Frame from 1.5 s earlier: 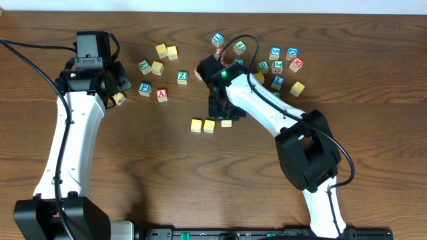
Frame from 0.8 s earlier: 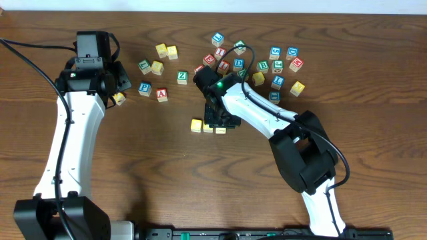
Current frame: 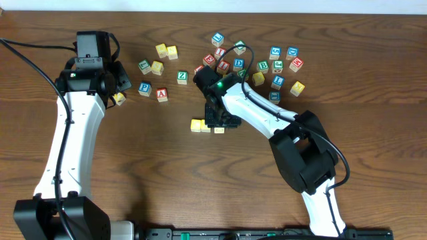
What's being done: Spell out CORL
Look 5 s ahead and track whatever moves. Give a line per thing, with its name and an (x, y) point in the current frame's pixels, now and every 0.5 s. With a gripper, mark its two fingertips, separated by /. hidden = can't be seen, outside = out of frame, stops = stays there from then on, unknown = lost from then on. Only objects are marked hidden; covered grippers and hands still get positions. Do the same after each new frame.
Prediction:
blue L block: (278, 83) (278, 83) (278, 83) (278, 83) (278, 83) (278, 83) (278, 83) (278, 83) (278, 83) (282, 75) hidden
robot's right gripper: (214, 124)/(228, 124) (216, 119)/(234, 119) (212, 114)/(231, 113) (224, 124)/(227, 124) (215, 122)/(232, 122) (231, 83)/(248, 83) (253, 75)/(270, 77) (275, 73)/(290, 78) (274, 81)/(284, 84) (279, 76)/(286, 78) (253, 95)/(261, 96)

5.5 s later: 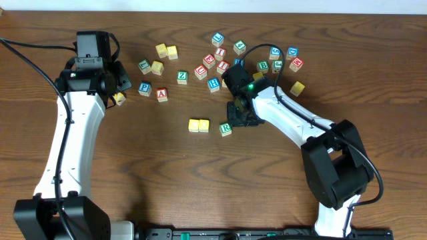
robot's right gripper: (236, 121)/(245, 121) (237, 116)/(245, 116) (242, 108)/(242, 108) (240, 110)/(240, 110) (242, 108)/(242, 108) (247, 104)/(247, 104) (247, 111)/(247, 111) (246, 120)/(246, 120) (242, 116)/(242, 116) (241, 118)/(241, 118) (254, 121)/(254, 121)

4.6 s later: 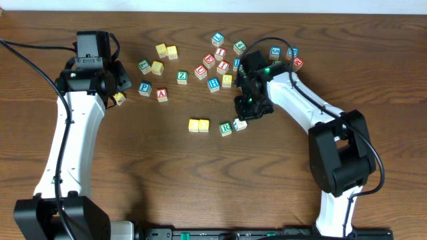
blue L block: (240, 124) (238, 126) (236, 127) (236, 127) (238, 127) (241, 126) (242, 126) (243, 128) (246, 133) (242, 131) (241, 131)
robot's left gripper: (104, 83)/(118, 78) (104, 83)/(118, 78) (104, 83)/(118, 78) (104, 83)/(118, 78) (104, 83)/(118, 78) (104, 83)/(118, 78) (104, 83)/(118, 78) (104, 84)/(118, 79) (104, 84)/(118, 79) (109, 88)/(122, 83) (157, 108)/(162, 107)
robot's right gripper: (243, 118)/(243, 118) (253, 119)/(253, 119) (245, 117)/(245, 117) (238, 121)/(238, 121) (242, 121)/(242, 121) (255, 122)/(255, 122) (234, 116)/(234, 116) (235, 118)/(235, 118) (240, 126)/(240, 126) (249, 118)/(249, 118) (252, 126)/(252, 126)

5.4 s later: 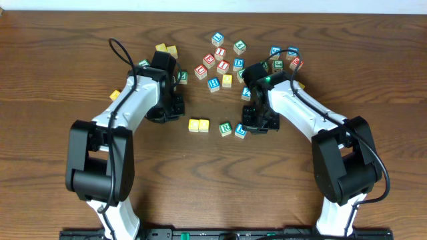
green R block: (225, 129) (225, 130) (224, 130) (222, 131) (219, 131) (216, 132) (216, 133) (218, 134) (218, 134) hidden (218, 134)
blue L block: (241, 131) (238, 131) (235, 131) (233, 132) (230, 133) (227, 134) (228, 136) (230, 137) (230, 137) (230, 137) hidden
robot's left gripper: (173, 117)/(175, 117) (185, 121)/(187, 121) (191, 123)/(194, 123) (201, 123)/(202, 123) (169, 106)/(171, 106) (183, 117)/(185, 117) (190, 122)/(191, 122) (189, 122)/(190, 122) (151, 88)/(153, 87) (129, 85)/(131, 85) (129, 85)/(131, 85)
robot's right gripper: (253, 132)/(253, 132) (247, 129)/(247, 129) (241, 127)/(241, 127) (239, 126)/(239, 126) (233, 128)/(233, 128) (232, 129)/(232, 129) (232, 129)/(232, 129) (237, 125)/(237, 125) (222, 118)/(222, 118) (223, 144)/(223, 144) (225, 138)/(225, 138)

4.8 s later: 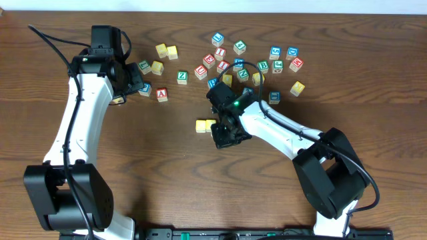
green R block: (218, 134) (218, 134) (218, 134) (217, 133) (216, 130) (215, 127) hidden hidden hidden hidden (220, 119)
robot's right gripper: (224, 142)/(224, 142) (226, 137)/(226, 137) (229, 135)/(229, 135) (227, 137)/(227, 137) (223, 134)/(223, 134) (219, 125)/(219, 125) (207, 136)/(207, 136) (216, 133)/(216, 133) (221, 129)/(221, 129) (224, 125)/(224, 125) (217, 104)/(217, 104)

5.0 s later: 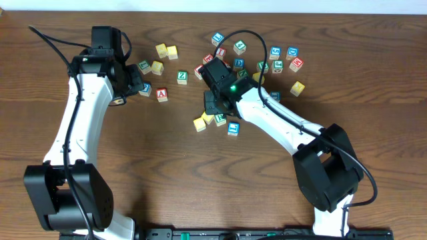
green R block: (220, 119) (220, 119) (224, 125) (225, 125) (223, 132) (224, 135) (224, 135) hidden hidden hidden (217, 118)
robot's right gripper: (217, 104)/(217, 104) (214, 107)/(214, 107) (215, 117)/(215, 117) (215, 110)/(215, 110) (216, 126)/(216, 126) (220, 129)/(220, 129) (219, 127)/(227, 122) (218, 136)/(226, 127) (222, 132)/(226, 130) (225, 113)/(234, 118) (212, 108)/(221, 116)

